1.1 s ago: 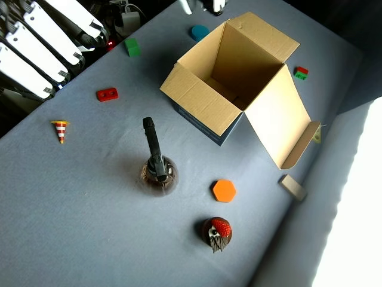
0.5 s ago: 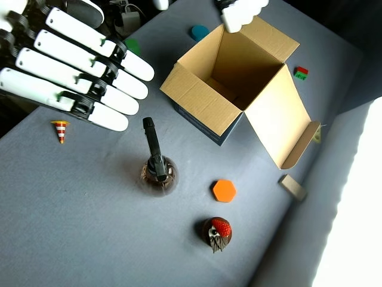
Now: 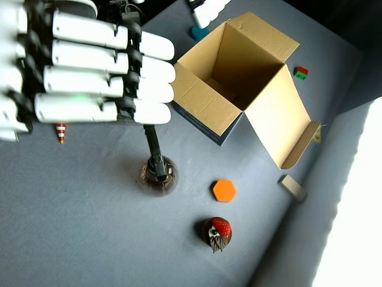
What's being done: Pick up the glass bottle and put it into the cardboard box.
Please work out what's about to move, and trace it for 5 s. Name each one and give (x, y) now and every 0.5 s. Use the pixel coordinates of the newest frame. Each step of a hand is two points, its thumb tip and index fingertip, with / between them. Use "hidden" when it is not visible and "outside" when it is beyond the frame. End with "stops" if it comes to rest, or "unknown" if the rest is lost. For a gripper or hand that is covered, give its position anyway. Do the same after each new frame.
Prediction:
glass spray bottle with black nozzle: (158, 166) (158, 166) (158, 166) (158, 166) (158, 166) (158, 166) (158, 166) (158, 166) (157, 166) (156, 167) (150, 154)
left robot hand: (93, 12)/(172, 51) (104, 78)/(182, 108) (115, 143)/(191, 166) (126, 156)/(199, 175) (139, 152)/(209, 168) (144, 148)/(214, 163) (145, 146)/(214, 162) (146, 151)/(216, 168) (147, 154)/(201, 166) (149, 157)/(174, 163) (139, 142)/(174, 146)
right robot hand: (138, 1)/(202, 26) (128, 11)/(189, 34) (118, 21)/(175, 41) (112, 35)/(167, 54) (119, 45)/(172, 61) (123, 50)/(175, 65) (118, 54)/(171, 69) (119, 55)/(170, 71) (120, 58)/(169, 74) (124, 62)/(169, 75) (131, 61)/(176, 67)

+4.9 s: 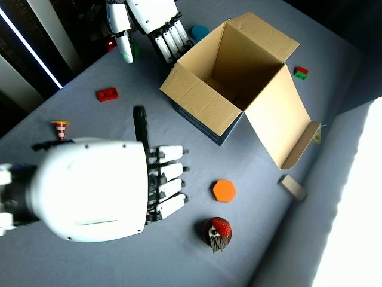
glass spray bottle with black nozzle: (150, 160) (158, 130) (186, 96) (217, 55) (237, 37) (247, 41) (242, 59) (241, 68) (242, 69) (242, 71) (244, 72)
left robot hand: (140, 151)/(173, 154) (140, 104)/(181, 108) (167, 48)/(204, 45) (212, 15)/(248, 9) (234, 5)/(264, 1) (240, 9)/(272, 7) (238, 29)/(269, 27) (235, 39)/(263, 35) (236, 40)/(264, 36) (234, 38)/(273, 30) (210, 22)/(258, 22)

